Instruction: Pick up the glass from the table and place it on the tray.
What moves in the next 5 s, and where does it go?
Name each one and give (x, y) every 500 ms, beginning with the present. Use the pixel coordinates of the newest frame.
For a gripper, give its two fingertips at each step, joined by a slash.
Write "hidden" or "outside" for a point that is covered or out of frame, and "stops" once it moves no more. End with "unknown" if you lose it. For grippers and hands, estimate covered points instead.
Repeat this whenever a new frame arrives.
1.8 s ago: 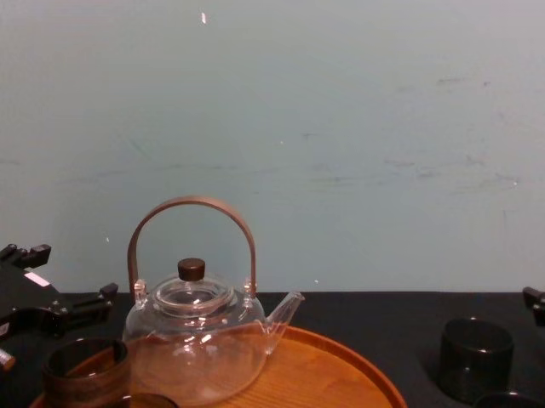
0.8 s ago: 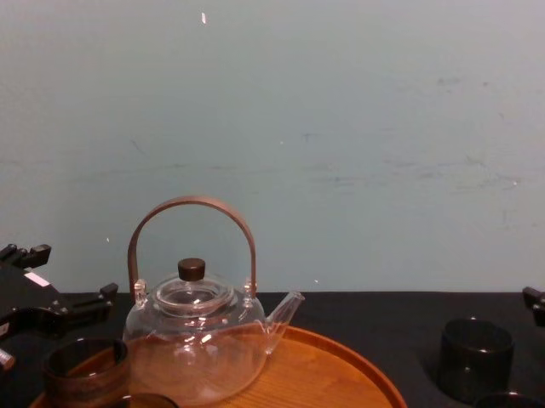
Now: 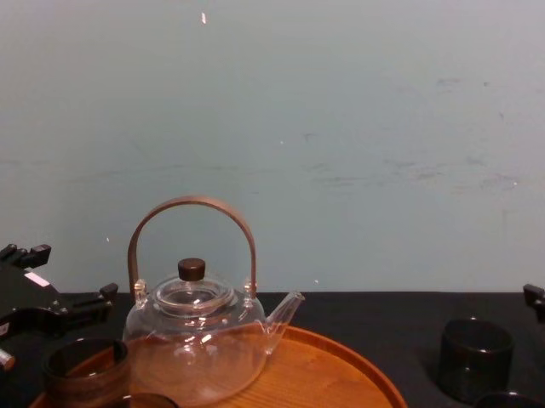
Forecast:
right gripper: (528, 293)/(543, 263) outside outside outside outside outside (521, 406)/(543, 403) (508, 406)/(532, 401) (498, 406)/(524, 400) (497, 406)/(521, 400) (494, 406)/(519, 390)

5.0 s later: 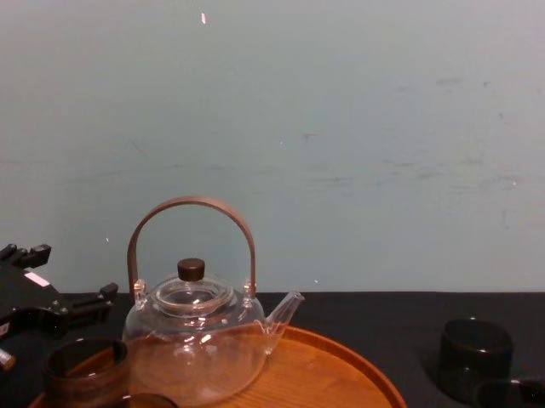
dark tinted glass: (509, 403) (476, 372) (418, 382) (360, 393) (301, 403) (300, 405) stops
right gripper: (494, 406)/(519, 390) (457, 376)/(487, 330) (400, 386)/(427, 348) (343, 397)/(368, 365) (286, 406)/(308, 383) (287, 406)/(309, 395) (288, 406)/(310, 406) (289, 406)/(312, 405) (300, 406)/(322, 400) (352, 403)/(370, 383) (408, 379)/(433, 355)

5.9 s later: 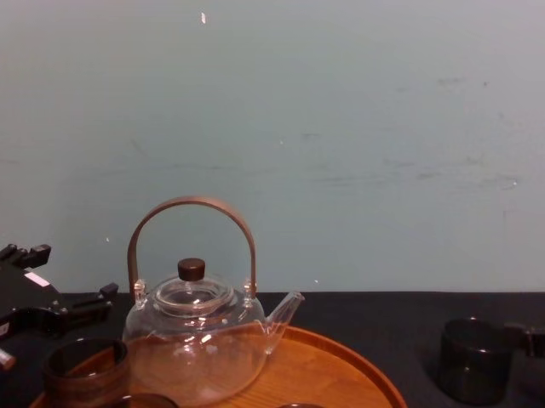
dark tinted glass: (476, 361) (476, 361) (476, 361) (476, 361) (474, 362) (472, 362) (464, 349) (453, 326) (388, 304) (336, 322) (330, 350)
right gripper: (508, 337)/(543, 304) (490, 346)/(527, 313) (471, 355)/(510, 321) (455, 362)/(494, 328) (450, 360)/(488, 330) (445, 357)/(481, 332) (437, 344)/(474, 320) (428, 324)/(467, 298) (368, 304)/(406, 273) (310, 323)/(352, 290) (306, 353)/(346, 317)

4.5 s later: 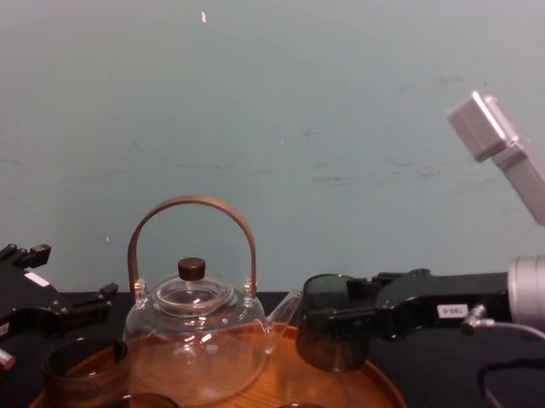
dark tinted glass: (336, 322) (330, 350) (333, 370) (335, 377) stops
right gripper: (310, 323)/(352, 290) (306, 353)/(346, 317) (309, 374)/(348, 336) (311, 382)/(349, 342) (316, 381)/(354, 340) (322, 378)/(360, 336) (328, 375)/(366, 331) (386, 359)/(420, 315) (442, 314)/(482, 277) (473, 295)/(516, 263) (491, 302)/(530, 270)

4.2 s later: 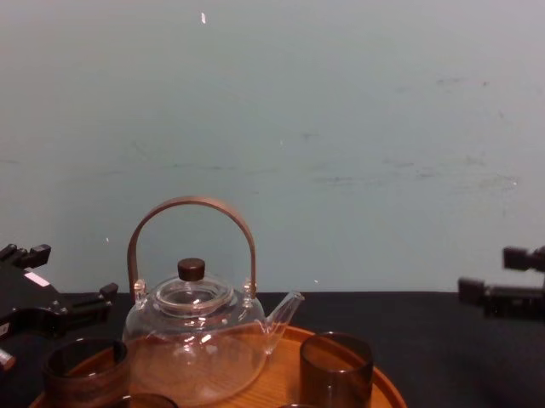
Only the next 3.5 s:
right gripper: (462, 291)/(507, 258) (480, 298)/(521, 266) (498, 305)/(536, 273) (509, 311)/(543, 280) stops

